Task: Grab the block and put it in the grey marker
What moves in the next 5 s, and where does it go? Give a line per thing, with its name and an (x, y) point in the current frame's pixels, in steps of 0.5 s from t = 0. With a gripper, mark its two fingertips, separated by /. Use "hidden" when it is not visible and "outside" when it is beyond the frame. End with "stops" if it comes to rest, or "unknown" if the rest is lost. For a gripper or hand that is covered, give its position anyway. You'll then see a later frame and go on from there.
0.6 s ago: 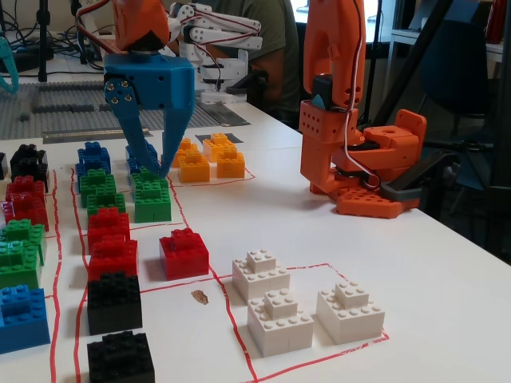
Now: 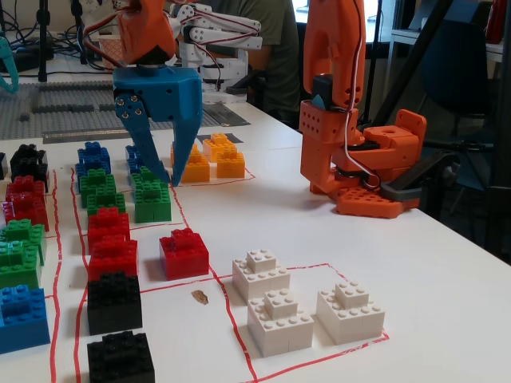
white lego block: (350, 313) (350, 313) (350, 313) (350, 313) (350, 313) (350, 313) (350, 313) (349, 313) (343, 310) (331, 294) (319, 278)
white lego block: (279, 323) (279, 323) (279, 323) (279, 323) (279, 323) (279, 323) (279, 323) (276, 324) (263, 326) stops
gripper: (172, 185)/(172, 185) (209, 188)/(209, 188) (274, 173)/(274, 173) (325, 198)/(325, 198) (379, 255)/(379, 255) (381, 275)/(348, 288) (380, 279)/(344, 294) (368, 291)/(327, 310) (361, 299)/(322, 316) (362, 306)/(336, 318) (326, 265)/(304, 278)

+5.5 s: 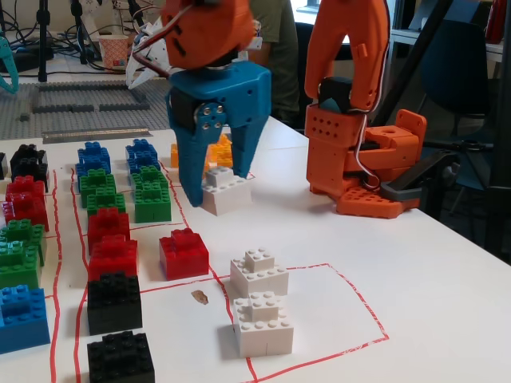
white lego block: (224, 191) (184, 144) (181, 114) (201, 111) (218, 119) (222, 131) stops
gripper: (236, 191)/(212, 199) (195, 146)/(173, 148) (196, 124)/(178, 124) (216, 119)/(200, 118) (232, 129)/(217, 129) (236, 136)/(212, 136) (242, 128)/(208, 131) (221, 101)/(203, 101) (198, 130)/(198, 130) (195, 150)/(195, 150) (195, 159)/(195, 159)

